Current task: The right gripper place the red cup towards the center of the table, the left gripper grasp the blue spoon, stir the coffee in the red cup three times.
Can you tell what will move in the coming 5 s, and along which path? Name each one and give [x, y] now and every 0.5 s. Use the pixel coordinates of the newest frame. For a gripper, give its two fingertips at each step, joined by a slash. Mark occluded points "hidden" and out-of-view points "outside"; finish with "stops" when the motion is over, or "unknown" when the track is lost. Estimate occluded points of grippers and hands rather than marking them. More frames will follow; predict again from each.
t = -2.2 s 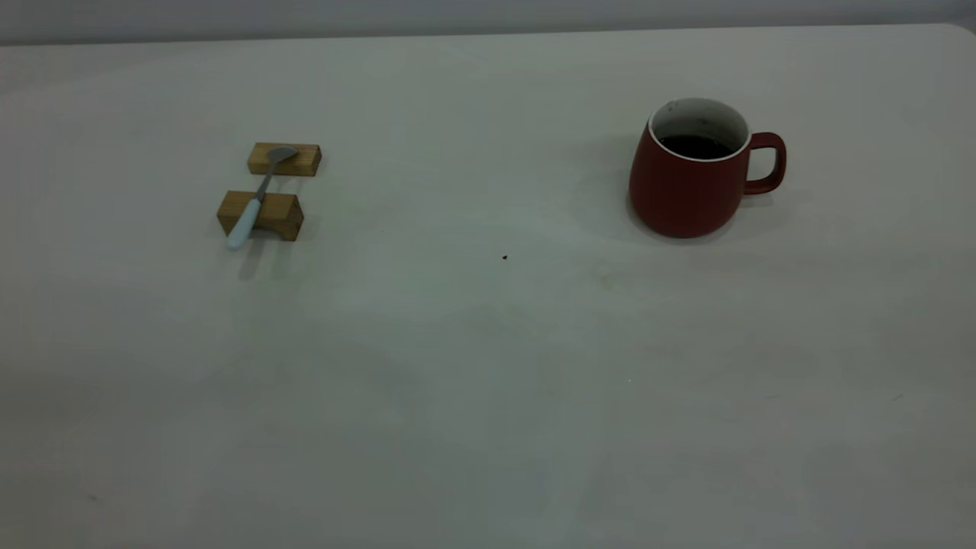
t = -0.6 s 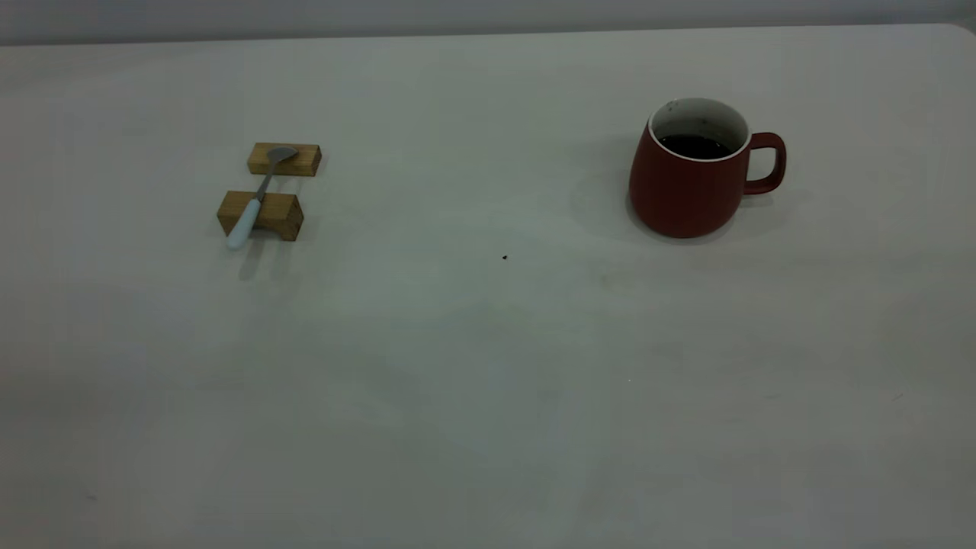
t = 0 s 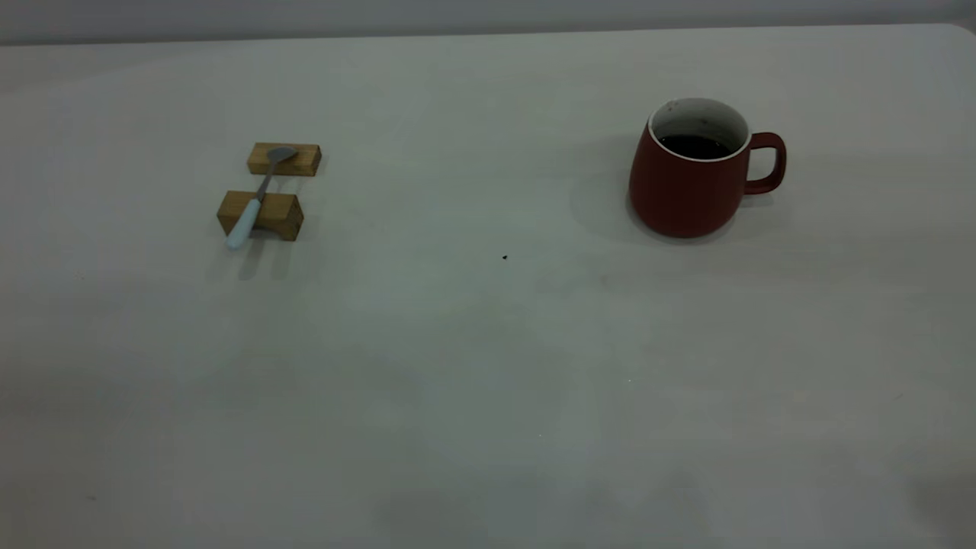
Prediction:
red cup: [697, 168] [697, 168] [697, 168] [695, 168] [638, 167] [527, 166] [480, 166] stops
robot's right gripper: outside [926, 53]/outside [802, 156]/[820, 109] [782, 192]/[780, 139] [693, 197]/[690, 143] [555, 196]/[553, 142] [542, 154]/[554, 104] [607, 60]/[663, 52] outside outside outside

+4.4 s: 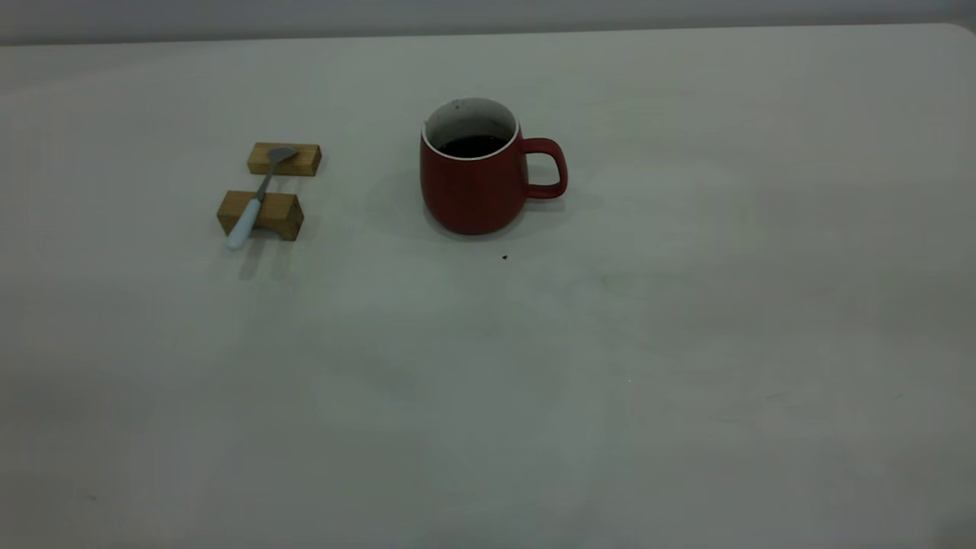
robot's left gripper: outside outside outside outside outside outside outside outside outside/[39, 87] [118, 179]/[180, 172] [195, 232]/[251, 229]

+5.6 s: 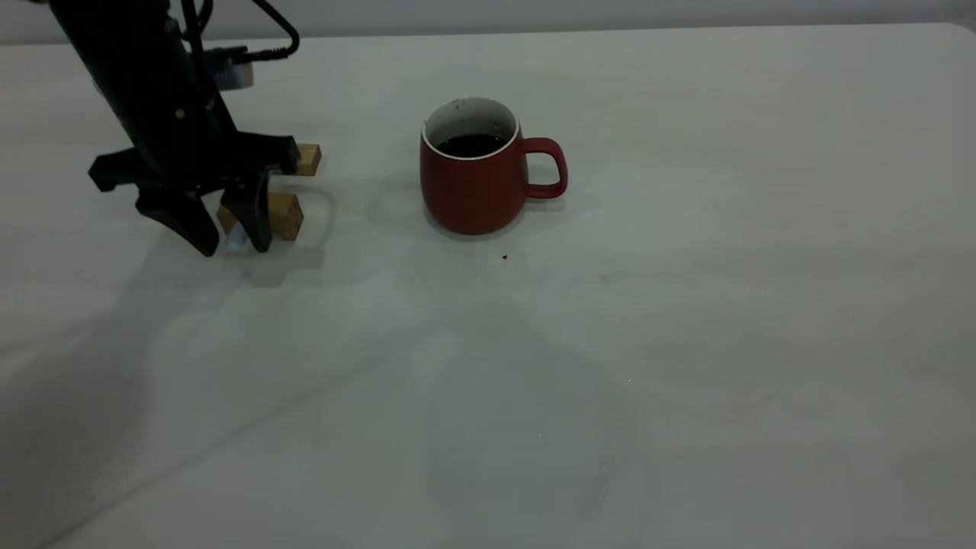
blue-handled spoon: [259, 198] [259, 198] [254, 186] [266, 131] [348, 49] [405, 6] [436, 2] [445, 17] [472, 53] [509, 87] [495, 99]
robot's left gripper: [214, 246]/[268, 243] [229, 250]/[278, 247] [247, 247]/[262, 246] [241, 174]/[257, 171] [370, 70]/[383, 53] outside outside outside outside [560, 59]/[554, 52] [519, 26]/[513, 19]

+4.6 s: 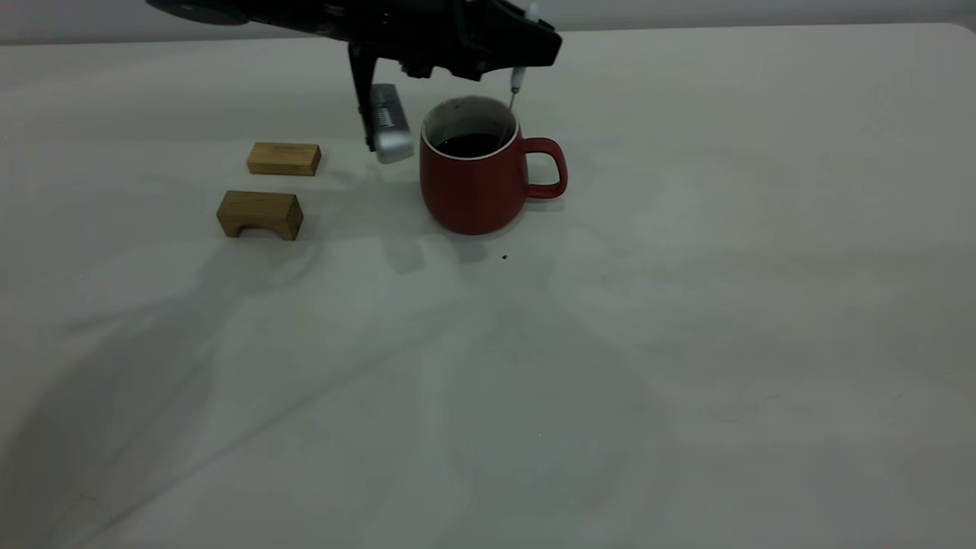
blue-handled spoon: [514, 92] [492, 100] [470, 108] [464, 109] [463, 109] [462, 108] [477, 99] [488, 109] [493, 118] stops
robot's left gripper: [556, 62]/[551, 54] [529, 22]/[523, 15] [524, 86]/[520, 80] [506, 51]/[500, 44] [556, 85]/[552, 78] [497, 82]/[493, 77] [512, 71]/[506, 65] [522, 69]/[518, 63] [509, 60]/[499, 38] [386, 40]/outside outside

